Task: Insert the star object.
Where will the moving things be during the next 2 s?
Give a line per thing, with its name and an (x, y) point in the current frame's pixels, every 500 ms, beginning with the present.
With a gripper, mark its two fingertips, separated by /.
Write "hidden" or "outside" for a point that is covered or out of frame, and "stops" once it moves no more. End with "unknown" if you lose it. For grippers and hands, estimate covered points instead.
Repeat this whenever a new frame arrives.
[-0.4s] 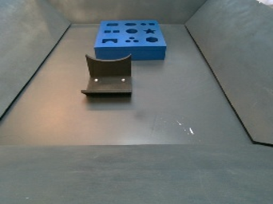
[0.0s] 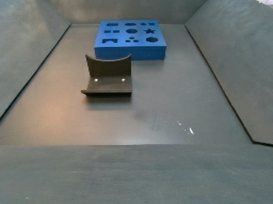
blue star peg: hidden (135, 0) (144, 11) (151, 17) (149, 17)
robot gripper: outside outside (137, 7)/(151, 7) (144, 12)/(158, 13) (142, 14)/(156, 14)

